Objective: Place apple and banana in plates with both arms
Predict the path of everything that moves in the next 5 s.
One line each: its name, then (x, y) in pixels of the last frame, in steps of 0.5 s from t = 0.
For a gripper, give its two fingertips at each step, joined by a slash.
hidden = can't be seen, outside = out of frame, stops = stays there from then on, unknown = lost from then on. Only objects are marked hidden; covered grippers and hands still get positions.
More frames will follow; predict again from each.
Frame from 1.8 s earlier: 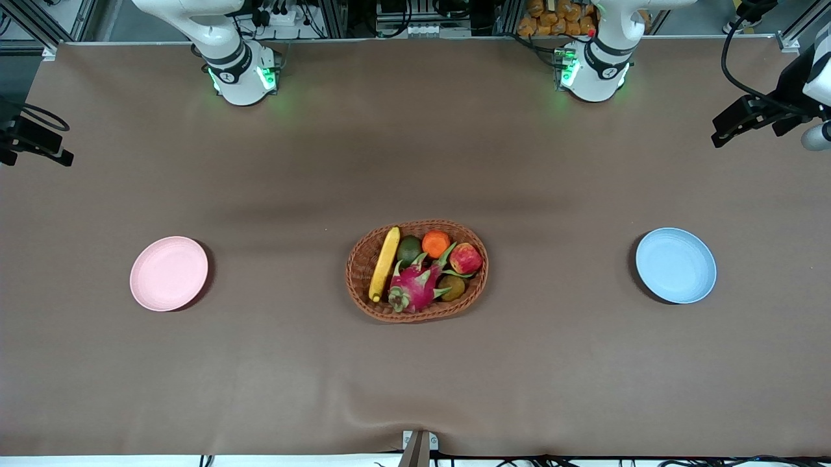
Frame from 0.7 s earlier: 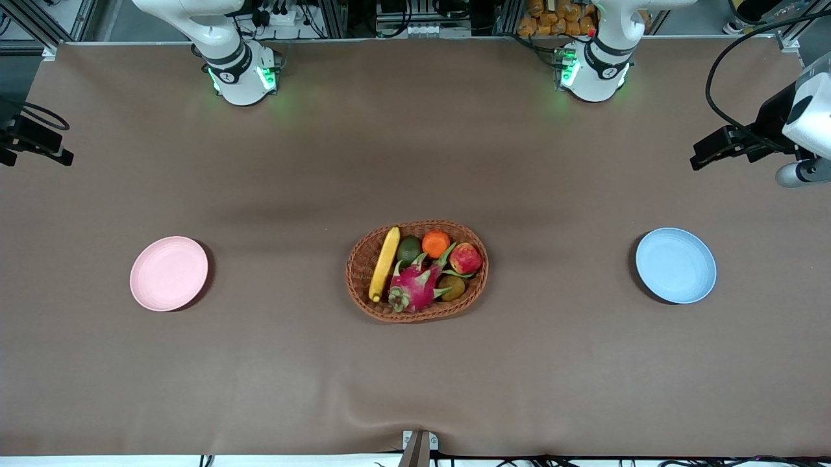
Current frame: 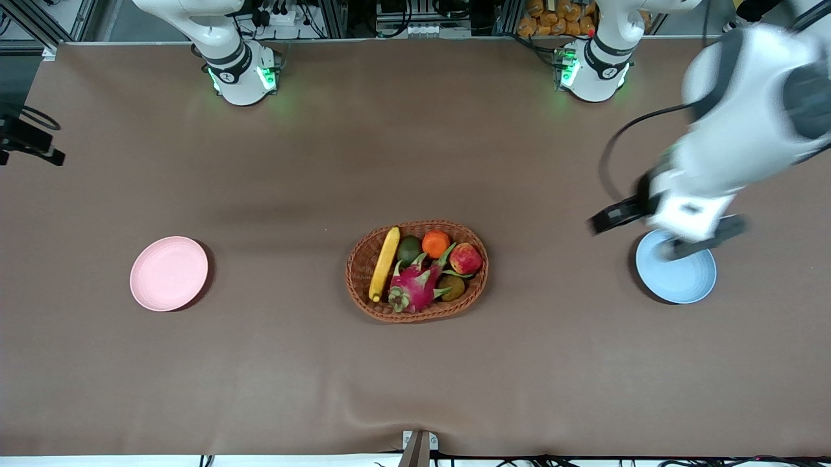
red apple: (466, 259) (466, 259) (466, 259) (466, 259) (466, 259) hidden hidden (536, 253) (588, 250) (633, 249) (653, 251)
robot's left gripper: (594, 231)/(635, 214) (499, 260)/(532, 238) (462, 274)/(489, 250) (453, 274)/(480, 252) (450, 272)/(476, 250) (453, 268)/(470, 254) (465, 271)/(483, 255) (525, 264)/(547, 249) (580, 258)/(603, 244) (625, 259)/(648, 246) (644, 259)/(668, 247)
robot's right gripper: (7, 160)/(59, 161) (3, 159)/(52, 160) (4, 159)/(53, 160) outside/(45, 152) (0, 148)/(47, 150) (4, 149)/(50, 151) (39, 159)/(86, 156) (85, 181)/(124, 174) (158, 232)/(197, 223) (213, 256)/(252, 245) (312, 264)/(349, 254)

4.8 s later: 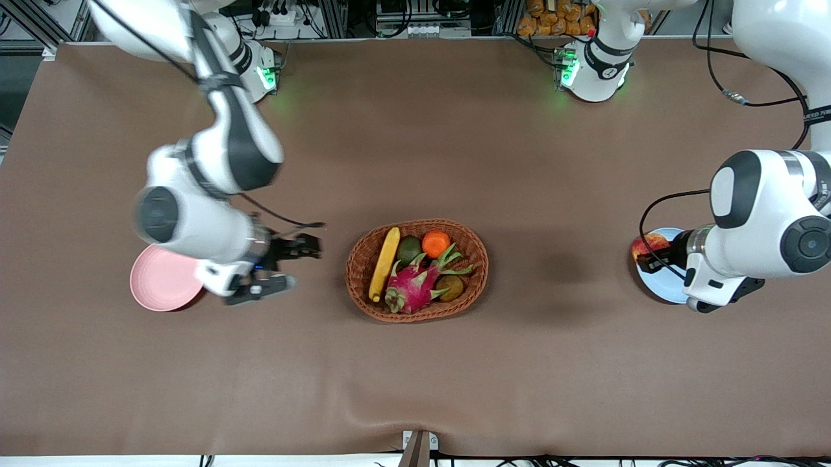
red apple: (649, 250) (660, 251) (670, 251) (674, 253) (672, 257) (674, 264) (677, 268) (676, 273) (678, 280) stops
robot's left gripper: (640, 259)/(664, 247) (658, 259)/(682, 248) (665, 259)/(688, 249) (665, 260)/(689, 250) (663, 264)/(686, 254) (664, 270)/(686, 260) (670, 275)/(690, 266) (666, 276)/(686, 266) (676, 279)/(706, 264) (685, 276)/(719, 262) (712, 273)/(750, 259)
robot's right gripper: (280, 266)/(318, 255) (352, 253)/(388, 245) (365, 244)/(400, 238) (370, 245)/(404, 241) (375, 246)/(401, 244) (370, 241)/(397, 238) (370, 238)/(397, 236) (369, 249)/(396, 247) (370, 248)/(396, 248) (373, 249)/(395, 251) (375, 255)/(389, 256)

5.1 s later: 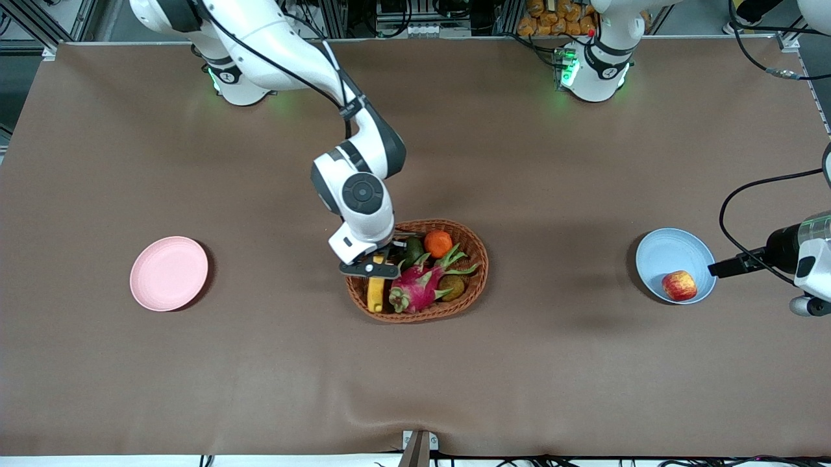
yellow banana: (377, 276) (291, 280) (205, 279) (155, 268) (155, 264) (164, 265) stops
robot's left gripper: (712, 271)/(751, 256) (721, 252)/(765, 239) (742, 237)/(789, 225) (741, 227)/(789, 215) (724, 198)/(776, 188) (727, 182)/(780, 171) (731, 177)/(784, 166) stops
robot's right gripper: (371, 255)/(386, 257) (305, 247)/(321, 250) (195, 255)/(212, 257) (140, 239)/(155, 240) (146, 242)/(163, 243) (111, 256)/(147, 256) (73, 237)/(121, 232) (44, 185)/(94, 186) (19, 165)/(69, 168) outside/(50, 164) (7, 172)/(61, 173)

